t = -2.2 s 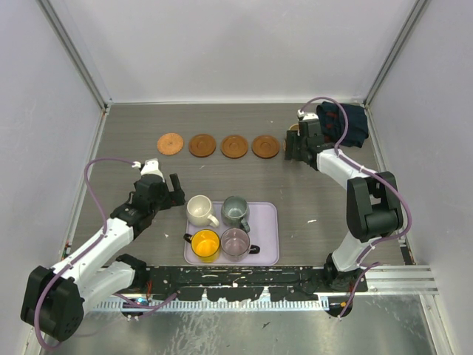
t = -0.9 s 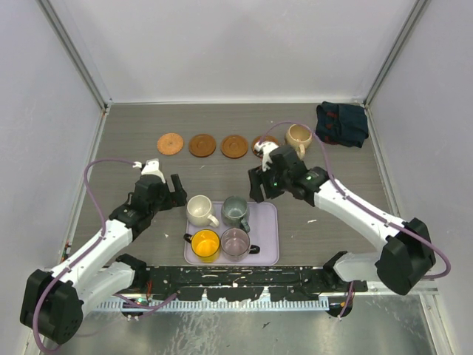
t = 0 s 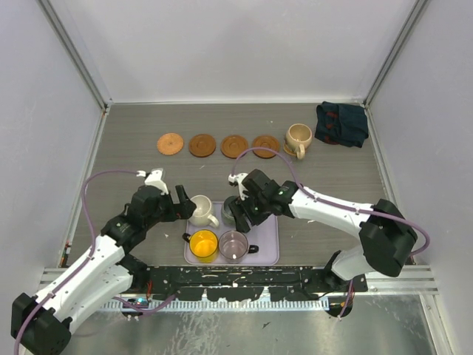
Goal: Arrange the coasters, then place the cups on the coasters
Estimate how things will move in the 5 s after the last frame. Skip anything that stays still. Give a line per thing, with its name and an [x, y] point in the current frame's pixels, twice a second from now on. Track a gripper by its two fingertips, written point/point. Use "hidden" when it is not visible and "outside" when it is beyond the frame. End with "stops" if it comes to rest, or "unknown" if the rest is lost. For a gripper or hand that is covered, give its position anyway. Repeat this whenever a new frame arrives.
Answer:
grey-green ceramic mug: [236, 212] [234, 212] [234, 212] [239, 202] hidden hidden [267, 138] stops
robot's right gripper: [237, 230]/[251, 220] [239, 234]/[248, 228] [243, 229]/[247, 226] [247, 205]/[251, 202] [261, 166]/[265, 165] [263, 149]/[268, 149] [266, 147]/[271, 147] [265, 151]/[269, 151] stops

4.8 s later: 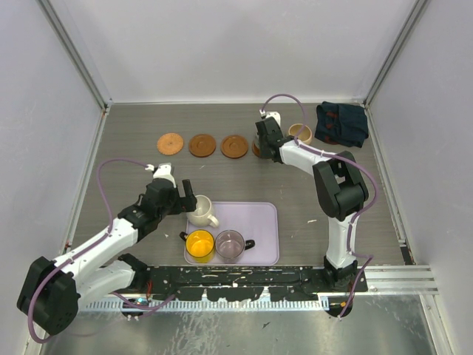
robot's right gripper: [265, 153]/[269, 152] [263, 151]/[270, 151] [261, 150]/[270, 150] [260, 151]/[277, 150] [247, 157]/[262, 154] [222, 195]/[235, 185] [213, 216]/[225, 203] [209, 229]/[219, 216] [210, 230]/[220, 220] [211, 226]/[217, 220] [212, 223]/[215, 220]

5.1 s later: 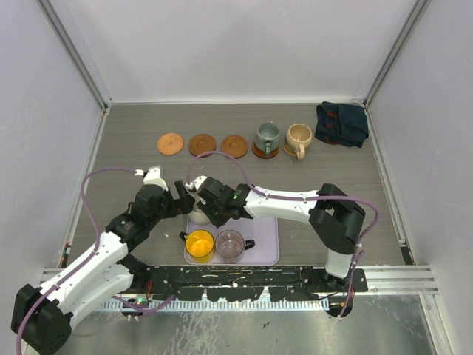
cream white mug: [201, 211] hidden hidden hidden hidden hidden hidden hidden hidden hidden [234, 139]
robot's right gripper: [214, 221]/[217, 218] [222, 194]/[226, 191] [226, 153]/[230, 152] [233, 144]/[237, 144] [238, 147]/[242, 147] [234, 150]/[239, 150] [232, 154]/[237, 154] [232, 153]/[236, 153] [225, 151]/[238, 151] [227, 157]/[241, 156] [231, 154]/[249, 151]

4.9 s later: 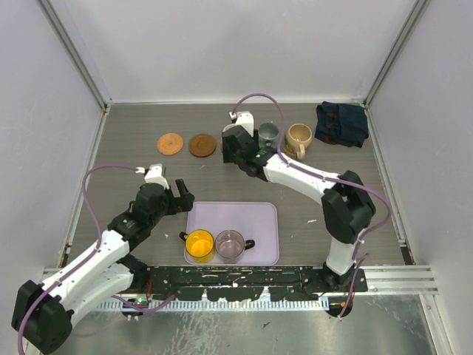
yellow cup with black handle: [200, 246] [200, 246] [200, 246] [200, 246] [200, 246] [201, 242] [206, 229] [211, 217] [211, 214] [212, 213] [215, 210]
robot's left gripper: [169, 199]/[193, 196] [165, 214]/[188, 211] [169, 230]/[190, 225] [166, 229]/[188, 224] [162, 224]/[185, 219] [161, 224]/[184, 218] [162, 222]/[185, 217] [168, 219]/[190, 215] [178, 218]/[199, 220] [181, 217]/[202, 222] [191, 212]/[205, 217]
robot's right gripper: [229, 152]/[247, 151] [245, 186]/[261, 176] [244, 205]/[257, 193] [217, 214]/[225, 202] [205, 232]/[211, 219] [209, 242]/[215, 230] [212, 223]/[215, 218] [214, 206]/[219, 199] [215, 193]/[224, 182] [244, 191]/[257, 184] [254, 206]/[268, 199]

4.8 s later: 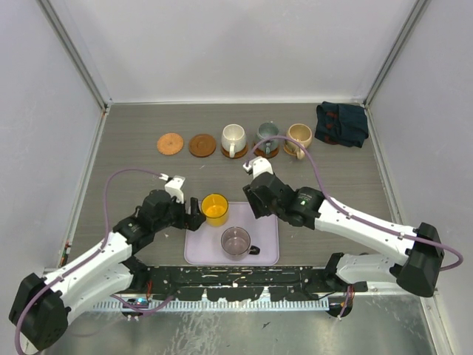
translucent purple cup with black handle: [236, 243] [236, 243] [236, 243] [236, 243] [236, 243] [236, 242] [235, 238] [234, 236] [233, 234] stops
robot's left gripper: [187, 212]/[205, 217] [199, 217]/[211, 223] [200, 223]/[217, 233] [198, 218]/[218, 227] [202, 218]/[220, 227] [203, 219]/[220, 227] [204, 220]/[220, 227] [203, 221]/[218, 227] [204, 221]/[217, 226] [205, 220]/[216, 224] [208, 224]/[214, 226]
robot's right gripper: [254, 205]/[267, 198] [255, 208]/[269, 201] [251, 226]/[266, 216] [248, 244]/[262, 230] [246, 257]/[261, 240] [244, 259]/[258, 243] [244, 257]/[256, 244] [243, 254]/[254, 242] [244, 252]/[254, 241] [244, 250]/[253, 240] [245, 247]/[250, 242]

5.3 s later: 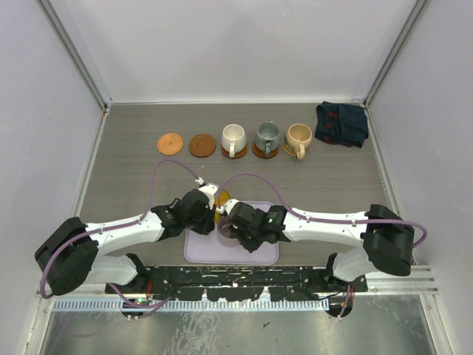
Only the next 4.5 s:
yellow cup with black handle: [219, 206] [217, 205] [209, 202] [199, 203] [202, 207] [202, 212] [201, 211] [200, 207] stops
translucent purple cup with black handle: [232, 231] [231, 230] [231, 218] [228, 205] [235, 213] [236, 219] hidden hidden hidden hidden
robot's left gripper: [209, 224]/[213, 226] [206, 222]/[210, 224] [196, 214]/[200, 215] [188, 214]/[192, 215] [194, 219]/[199, 220] [192, 226]/[204, 228] [197, 225]/[201, 226] [193, 214]/[198, 215] [189, 198]/[193, 198] [193, 211]/[199, 212]
robot's right gripper: [245, 246]/[248, 243] [245, 246]/[248, 242] [246, 233]/[249, 230] [240, 223]/[244, 220] [250, 231]/[254, 228] [253, 238]/[257, 236] [254, 241]/[258, 239] [252, 236]/[257, 233] [240, 205]/[245, 204] [242, 197]/[247, 196]

